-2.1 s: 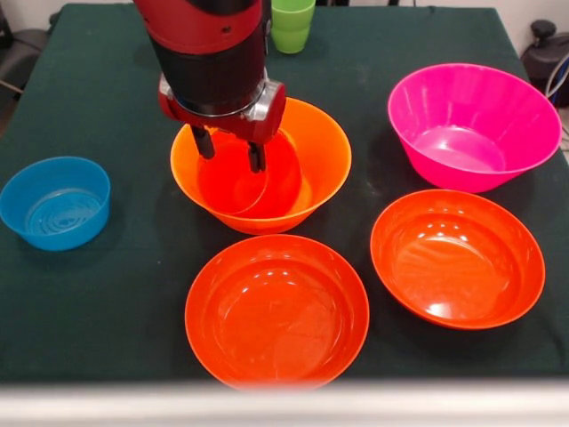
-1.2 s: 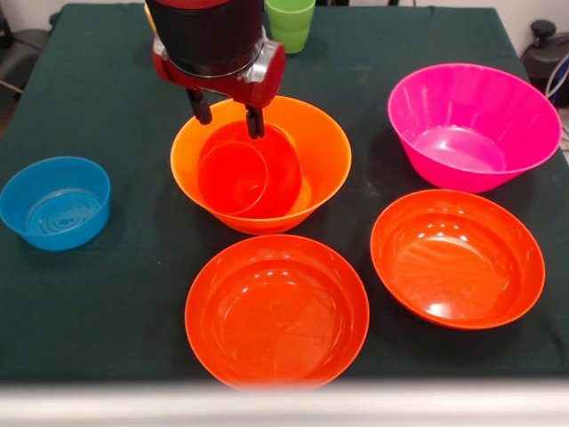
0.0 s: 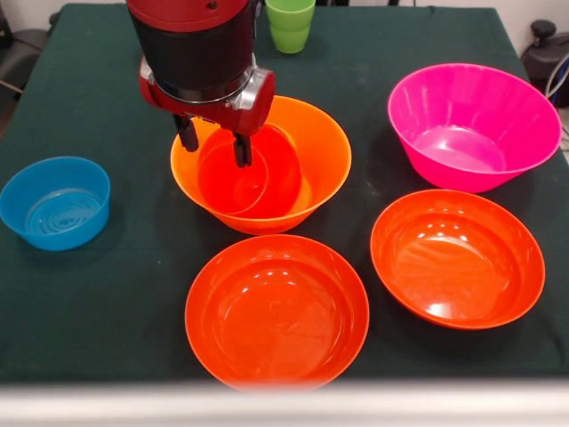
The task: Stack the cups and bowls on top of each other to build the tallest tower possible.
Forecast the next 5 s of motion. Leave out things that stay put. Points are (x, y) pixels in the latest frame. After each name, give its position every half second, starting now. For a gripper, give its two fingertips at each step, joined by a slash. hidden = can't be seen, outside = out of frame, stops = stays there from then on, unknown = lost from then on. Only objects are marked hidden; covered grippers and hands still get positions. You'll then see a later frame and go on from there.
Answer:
red cup: (234, 179) (234, 179) (229, 179) (233, 173) (236, 171) (243, 167) (244, 167) stops
gripper: (242, 167)/(203, 155) (241, 184)/(204, 173) (242, 187)/(207, 175) (246, 180)/(212, 169) (251, 176)/(216, 165) (258, 168)/(224, 157) (263, 157)/(228, 147) (271, 147)/(235, 137) (275, 145)/(240, 135) (275, 145)/(240, 135) (280, 144)/(245, 135)

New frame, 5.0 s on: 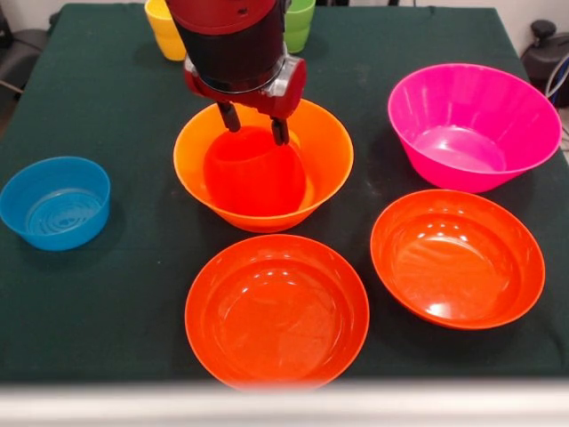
large orange bowl: (263, 164) (275, 153) (283, 137) (286, 128) stops
small red bowl: (254, 173) (265, 161) (271, 143) (273, 133) stops
red cup: (249, 166) (261, 154) (267, 137) (268, 127) stops
gripper: (280, 144)/(245, 135) (292, 133)/(258, 124) (299, 110)/(266, 101) (297, 103)/(264, 93) (301, 96)/(268, 86) (310, 66)/(275, 54) (277, 99)/(238, 85) (242, 147)/(200, 131) (244, 174)/(203, 159) (259, 166)/(219, 152) (257, 129)/(221, 113)

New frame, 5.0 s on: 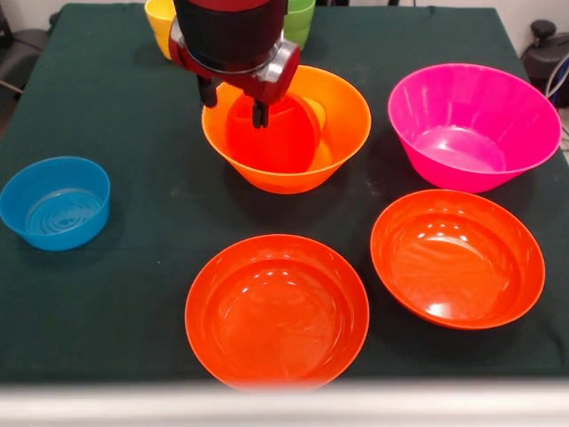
gripper: (255, 125)/(219, 109) (229, 91)/(198, 70) (190, 76)/(166, 46) (173, 60)/(157, 27) (200, 42)/(186, 10) (224, 56)/(211, 26) (237, 66)/(223, 36) (233, 80)/(220, 50) (240, 115)/(227, 86) (235, 140)/(224, 110) (234, 138)/(223, 107)

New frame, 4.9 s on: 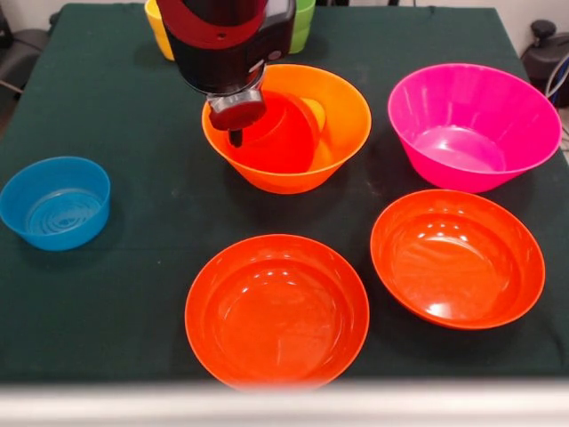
small red bowl: (272, 134) (272, 135) (271, 136) (276, 138) (280, 138) (280, 137) (290, 127) (301, 116) (294, 123) stops
red cup: (263, 133) (263, 133) (262, 134) (267, 139) (275, 139) (277, 137) (284, 127) (290, 118) (285, 122) stops
gripper: (233, 142)/(222, 112) (240, 133)/(228, 102) (240, 142)/(228, 111) (257, 159)/(245, 127) (278, 166)/(268, 135) (281, 146)/(281, 146) (298, 105)/(298, 105) (288, 68)/(288, 68) (271, 57)/(271, 57) (251, 40)/(251, 40) (221, 26)/(221, 26)

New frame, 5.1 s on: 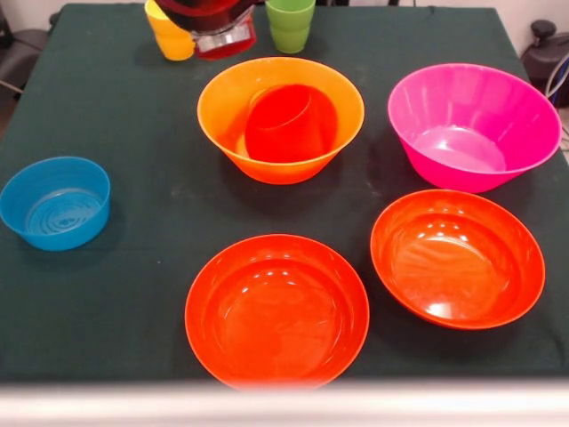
gripper: (213, 27)/(213, 27) (158, 107)/(146, 73) (152, 125)/(139, 90) (170, 109)/(157, 74) (175, 107)/(162, 73) (195, 112)/(181, 78) (249, 115)/(232, 80) (277, 125)/(259, 92) (276, 130)/(259, 98) (276, 137)/(260, 105) (268, 118)/(265, 111)

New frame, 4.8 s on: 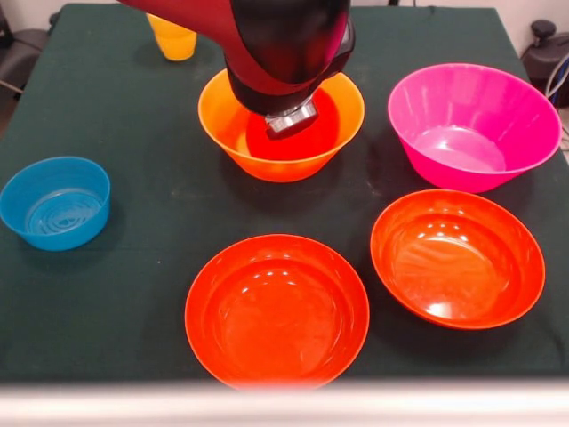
gripper: (274, 131)/(260, 103) (267, 113)/(267, 113) (266, 111)/(266, 111) (264, 86)/(264, 86) (255, 57)/(255, 57) (236, 94)/(236, 94) (223, 135)/(223, 135) (207, 136)/(207, 136) (191, 135)/(191, 135) (198, 150)/(184, 121) (199, 152)/(183, 119)

